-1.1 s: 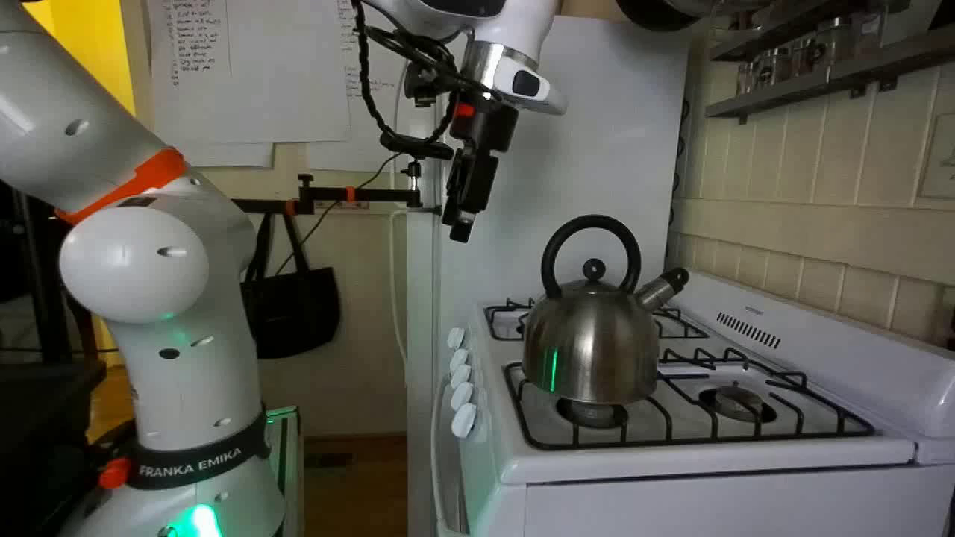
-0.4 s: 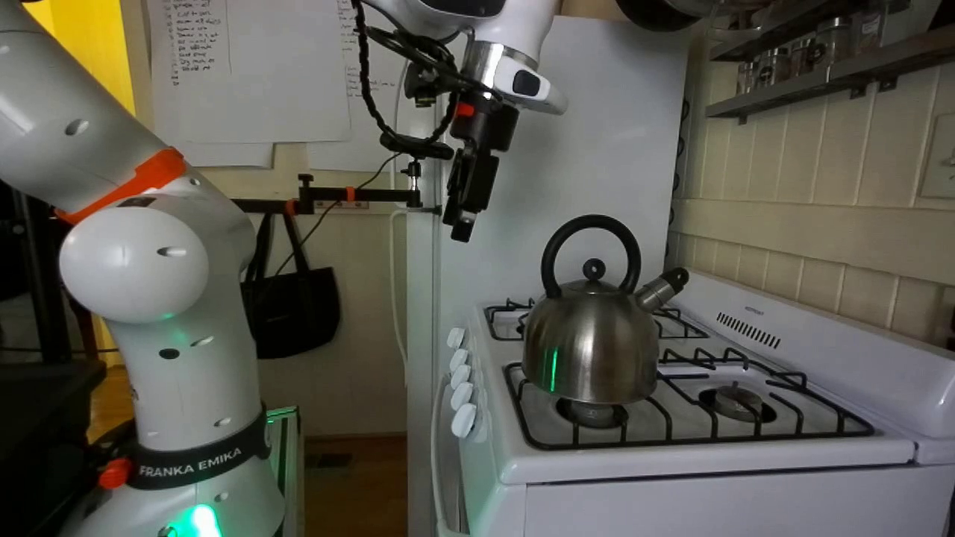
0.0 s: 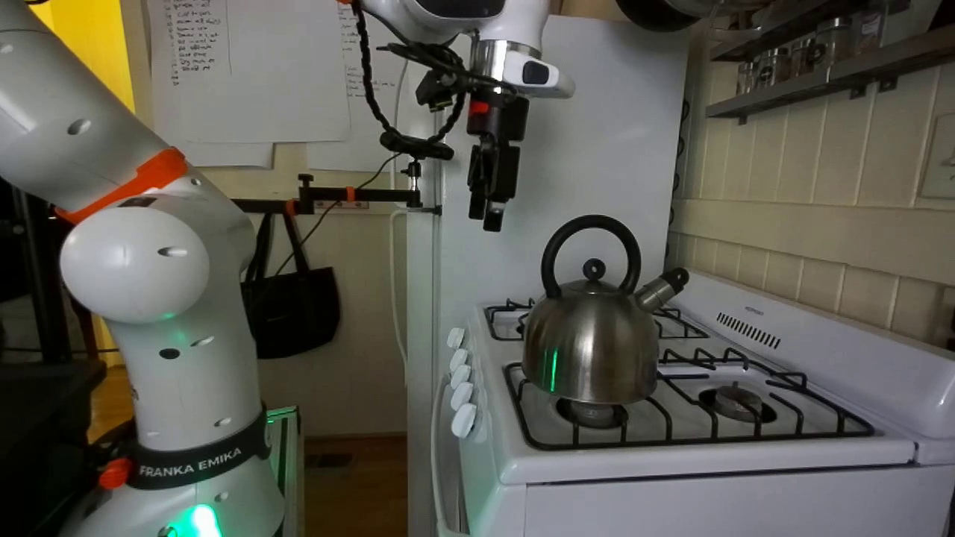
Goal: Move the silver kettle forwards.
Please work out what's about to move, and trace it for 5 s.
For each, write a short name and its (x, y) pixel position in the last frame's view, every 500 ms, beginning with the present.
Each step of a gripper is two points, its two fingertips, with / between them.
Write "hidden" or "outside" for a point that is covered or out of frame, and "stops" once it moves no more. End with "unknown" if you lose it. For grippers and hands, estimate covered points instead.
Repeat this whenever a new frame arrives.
silver kettle with black handle: (594, 325) (594, 325) (594, 325) (594, 325) (594, 325) (594, 325) (594, 325) (596, 321) (607, 316) (625, 310) (652, 301)
gripper: (492, 232)/(477, 221) (527, 224)/(511, 214) (549, 230)/(531, 221) (550, 230)/(533, 221) (565, 226)/(548, 220) (580, 241)/(564, 236) (587, 254)/(581, 252) (591, 253)/(589, 252) (611, 244)/(609, 244) (632, 243)/(630, 243) (661, 231)/(658, 231)

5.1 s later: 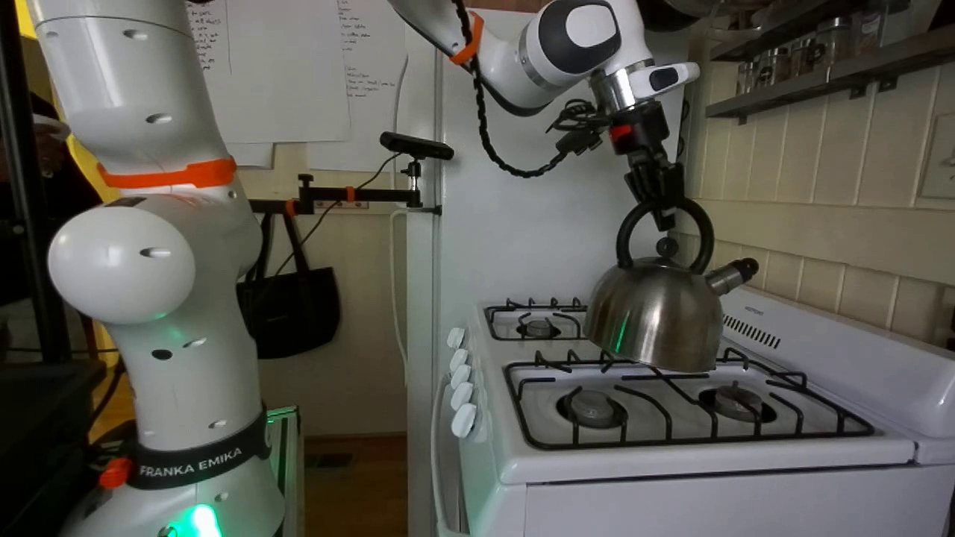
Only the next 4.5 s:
silver kettle with black handle: (660, 298) (704, 301) (721, 304) (730, 308) (739, 312) (739, 313) (738, 317) (734, 320) stops
gripper: (671, 231)/(668, 231) (719, 233)/(715, 232) (745, 238)/(741, 237) (750, 244)/(746, 243) (757, 244)/(753, 244) (757, 245)/(753, 244) (755, 250)/(751, 249) (754, 246)/(737, 245) (766, 210)/(722, 211) (734, 187)/(684, 196)

